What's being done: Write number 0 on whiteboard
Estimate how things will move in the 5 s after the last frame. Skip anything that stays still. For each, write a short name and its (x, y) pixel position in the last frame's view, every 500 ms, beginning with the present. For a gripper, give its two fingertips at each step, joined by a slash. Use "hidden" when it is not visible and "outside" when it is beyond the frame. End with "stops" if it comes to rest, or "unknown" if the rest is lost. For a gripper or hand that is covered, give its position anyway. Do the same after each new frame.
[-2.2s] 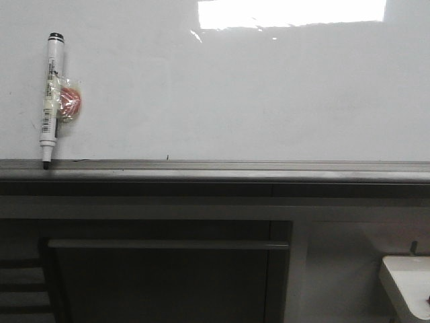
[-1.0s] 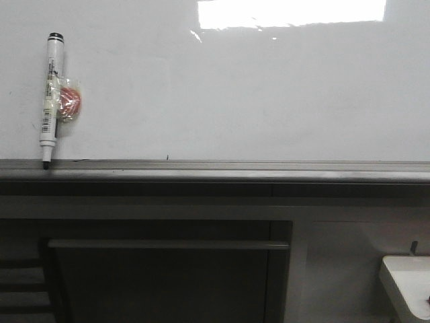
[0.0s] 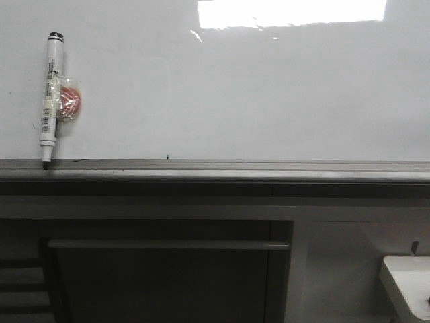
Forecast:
white marker with taped red magnet: (54, 100) (54, 100) (54, 100) (54, 100) (54, 100) (58, 98) (131, 54) (169, 49) (161, 66) (156, 73) (163, 69)
left gripper: outside outside outside (50, 99)/(10, 71) (79, 132)/(42, 138) (71, 124)/(43, 131) (126, 102)/(106, 81) (156, 104)/(140, 73) (150, 114)/(136, 83) (148, 120)/(133, 89) (146, 104)/(113, 38)
right gripper: outside outside outside outside outside outside outside (230, 44)/(279, 44) (174, 44)/(227, 42) (177, 54)/(191, 55) (183, 50)/(198, 51)

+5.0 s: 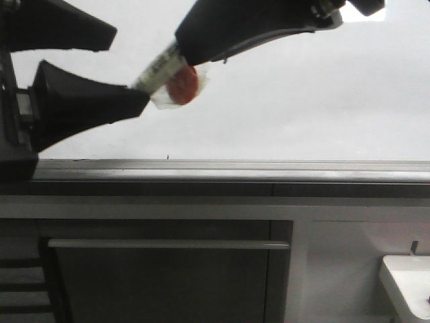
white marker with taped red magnet: (163, 69) (226, 63) (205, 67) (183, 38) (188, 49) (200, 72) (174, 46) (166, 31) (165, 40) (139, 31) (90, 35)
left gripper: (146, 104)/(113, 38) outside outside outside outside outside outside outside (139, 88)/(113, 54) (143, 91)/(116, 70) (103, 82)/(79, 86)
right gripper: (183, 50)/(198, 51) (244, 44)/(257, 46) (219, 50)/(231, 50) (194, 21)/(207, 21) (201, 31)/(214, 31) (214, 53)/(227, 52) (188, 25)/(204, 25) (182, 8)/(200, 7) (184, 11)/(203, 12) (181, 7)/(200, 7) outside

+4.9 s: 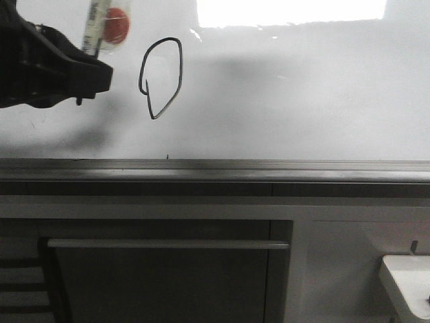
white marker with taped red magnet: (99, 21) (63, 80) stops
left gripper: (109, 78)/(79, 73) (87, 91)/(78, 124) (87, 87)/(77, 107) (81, 82)/(66, 40) outside outside outside outside outside outside outside

